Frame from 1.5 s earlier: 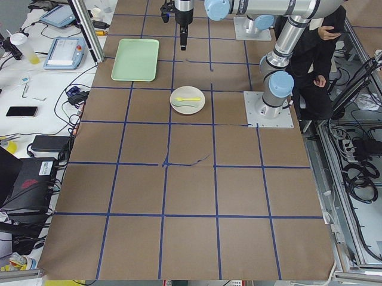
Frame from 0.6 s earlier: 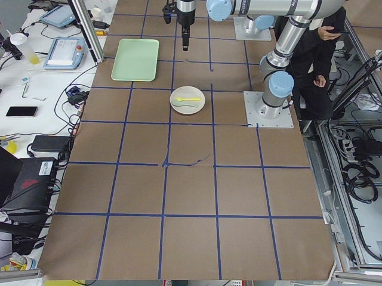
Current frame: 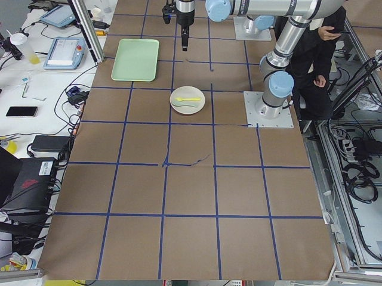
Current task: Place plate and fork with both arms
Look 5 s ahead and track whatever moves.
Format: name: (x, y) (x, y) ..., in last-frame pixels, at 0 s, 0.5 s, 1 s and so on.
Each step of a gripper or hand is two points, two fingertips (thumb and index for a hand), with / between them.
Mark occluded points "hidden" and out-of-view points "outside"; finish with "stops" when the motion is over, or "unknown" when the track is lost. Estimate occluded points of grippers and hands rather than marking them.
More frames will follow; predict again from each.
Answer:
cream round plate: (187, 100) (187, 100) (187, 100) (187, 100) (187, 100) (187, 100) (187, 100) (188, 100) (182, 95) (171, 85) (159, 75)
yellow plastic fork: (188, 99) (188, 99) (188, 99) (188, 99) (188, 99) (188, 99) (188, 99) (188, 99) (183, 94) (172, 84) (160, 74)
robot's left gripper: (185, 51)/(185, 39) (184, 52)/(185, 40) (184, 52)/(184, 40) (185, 53)/(186, 41) (187, 67)/(187, 55) (183, 101)/(183, 89) (188, 118)/(189, 106) (189, 119)/(189, 112) (187, 114)/(188, 113) (176, 104)/(176, 104) (163, 87)/(163, 87)

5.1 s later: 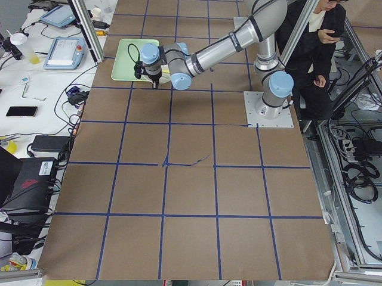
cream round plate: (157, 73) (149, 67) (142, 61) (134, 56) stops
yellow plastic fork: (158, 71) hidden hidden hidden hidden hidden (135, 55) stops
hand on the right: (315, 82)/(318, 86) (315, 82)/(318, 86) (315, 82)/(318, 86) (315, 82)/(318, 86) (315, 82)/(318, 86) (315, 82)/(318, 86) (315, 82)/(318, 86) (315, 82)/(318, 86) (315, 82)/(318, 86) (315, 82)/(318, 86) (321, 73)/(323, 76)
robot's left gripper: (158, 84)/(158, 84) (141, 74)/(141, 73) (136, 69)/(136, 68) (135, 68)/(135, 67) (133, 68)/(133, 64) (135, 76)/(135, 62) (158, 80)/(158, 68) (177, 55)/(177, 43) (182, 44)/(183, 32) stops
robot's right gripper: outside outside outside outside outside outside outside outside outside (175, 3)/outside (153, 15)/(153, 7)

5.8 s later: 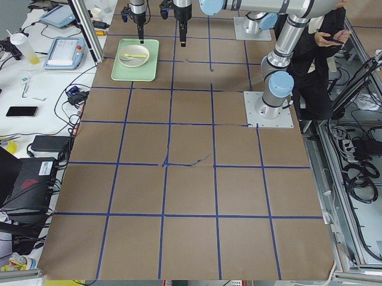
yellow plastic fork: (135, 55) (135, 55) (135, 55) (135, 55) (135, 55) (135, 55) (135, 52) (133, 44) (136, 41) (137, 41) (139, 43)
hand on the left: (330, 35)/(339, 44) (329, 36)/(336, 44) (328, 36)/(334, 44) (327, 41)/(330, 48) (325, 59)/(324, 66) (324, 78)/(317, 84) (323, 89)/(313, 95) (323, 92)/(313, 98) (324, 94)/(314, 100) (324, 92)/(315, 99) (321, 89)/(312, 97)
hand on the right: (350, 32)/(344, 31) (358, 21)/(357, 20) (365, 10)/(370, 9) (370, 1)/(380, 1) outside outside outside outside outside outside outside
robot's right gripper: (142, 43)/(142, 35) (138, 53)/(139, 47) (138, 56)/(138, 51) (138, 57)/(138, 52) (139, 57)/(139, 53) (139, 57)/(139, 54) (139, 55)/(139, 53) (137, 46)/(137, 44) (139, 40)/(139, 38) (141, 43)/(141, 41) (143, 45)/(144, 42)

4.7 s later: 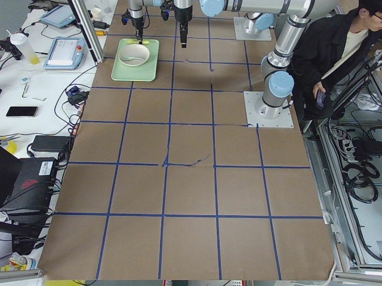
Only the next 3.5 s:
robot's right gripper: (141, 43)/(142, 41) (144, 46)/(145, 41) (145, 34)/(146, 26) (163, 9)/(164, 1) outside outside outside outside

